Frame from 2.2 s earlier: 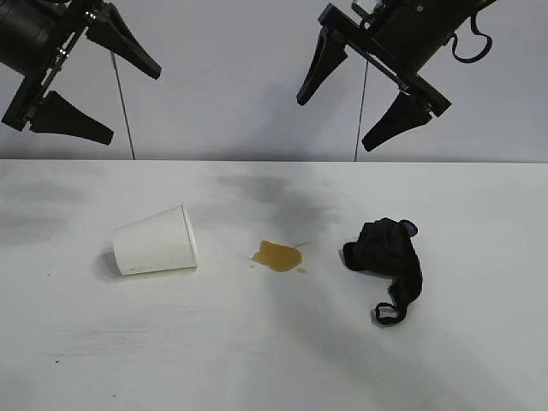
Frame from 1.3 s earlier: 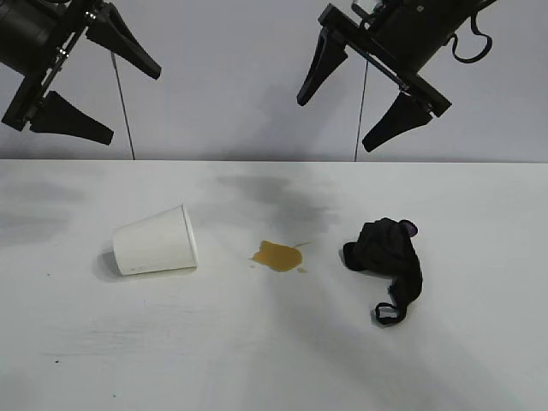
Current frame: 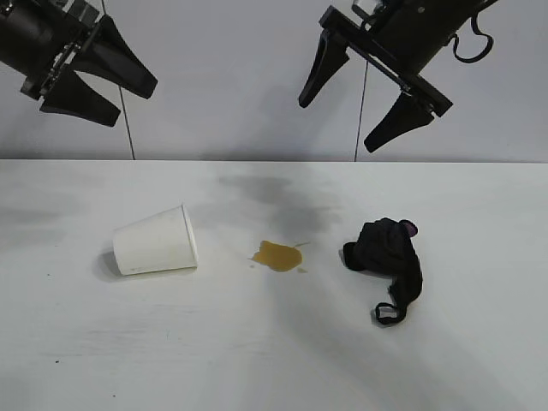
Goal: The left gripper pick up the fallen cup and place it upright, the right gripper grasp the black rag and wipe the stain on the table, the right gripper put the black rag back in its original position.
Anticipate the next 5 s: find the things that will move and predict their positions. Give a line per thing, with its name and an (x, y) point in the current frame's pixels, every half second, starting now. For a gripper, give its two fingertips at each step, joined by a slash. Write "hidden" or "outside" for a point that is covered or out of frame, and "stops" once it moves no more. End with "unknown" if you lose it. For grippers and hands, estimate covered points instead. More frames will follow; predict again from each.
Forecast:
robot's left gripper: (128, 118)/(151, 99) (120, 158)/(131, 169) (144, 123)/(154, 145) (134, 147)/(141, 171) (159, 200)/(163, 225) (161, 198)/(167, 224) (156, 245)/(164, 270) (163, 236)/(172, 262) (167, 234)/(174, 260) (170, 255)/(177, 281) (172, 258)/(176, 275)

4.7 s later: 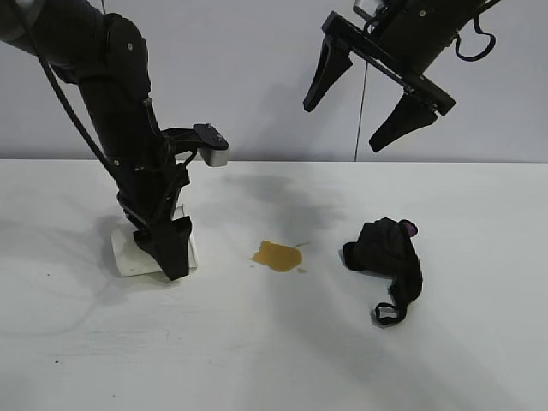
white paper cup: (156, 245) (155, 243) (163, 191) (164, 119) (169, 52) (169, 107) (167, 137) (168, 147) (168, 200) (169, 213) (170, 220)
robot's left gripper: (171, 255)/(178, 280) (172, 258)/(176, 273) (188, 198)/(196, 210) (183, 122)/(193, 118) (191, 46)/(197, 34) (191, 106)/(194, 100) (191, 122)/(196, 126) (187, 140)/(193, 148) (190, 196)/(193, 208) (191, 200)/(193, 217) (193, 215)/(195, 231)

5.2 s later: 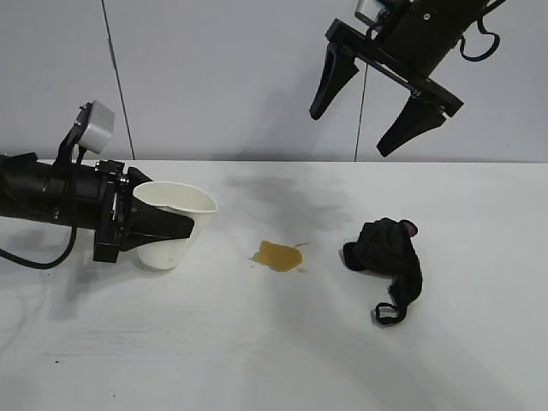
robot's left gripper: (193, 214)/(195, 231) (192, 212)/(199, 231) (165, 111)/(178, 111) (140, 121)/(164, 88) (130, 105)/(159, 62) (136, 99)/(164, 53) (125, 113)/(156, 71) (121, 138)/(153, 97) (121, 142)/(155, 101) stops
robot's right gripper: (327, 126)/(368, 149) (326, 126)/(368, 148) (326, 126)/(367, 148) (326, 127)/(367, 147) (369, 152)/(410, 157) (347, 163)/(387, 166) (344, 166)/(385, 169) (329, 162)/(370, 169) (352, 189)/(394, 186) (387, 247)/(431, 240) (364, 234)/(408, 230)

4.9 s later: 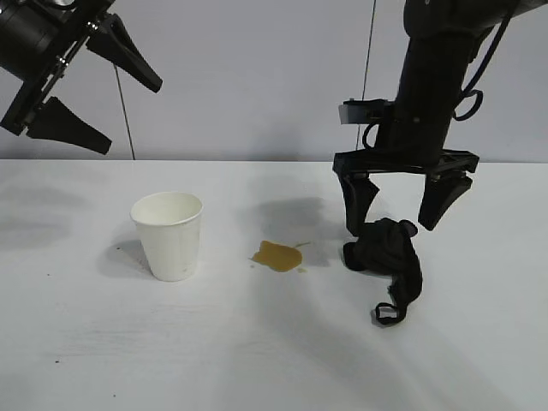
black rag: (389, 260) (389, 260) (390, 261) (372, 261) (293, 249) (273, 271) (269, 271) (288, 265) (303, 265) (319, 262) (389, 265)
robot's right gripper: (366, 235)/(410, 232) (361, 239)/(404, 235) (367, 258)/(395, 255) (347, 247)/(359, 248) (265, 229)/(276, 230) (245, 257)/(256, 257) (241, 260)/(252, 261) (265, 256)/(275, 255) (279, 254)/(290, 253) (293, 256)/(304, 255) (370, 257)/(381, 257)

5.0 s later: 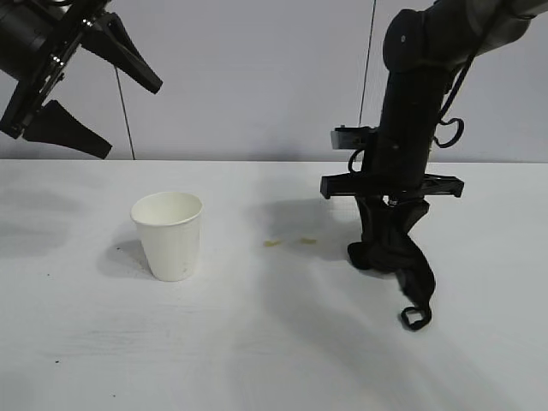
black rag: (396, 265) (339, 261) (296, 260) (328, 253) (387, 251) (413, 252) (414, 247) stops
robot's right gripper: (373, 256)/(385, 255) (298, 247)/(309, 247) (259, 256)/(270, 255) (279, 249)/(290, 249) (372, 249)/(383, 249) (391, 246)/(405, 245) (366, 189)/(414, 190) (298, 127)/(339, 158) (308, 100)/(347, 135) stops

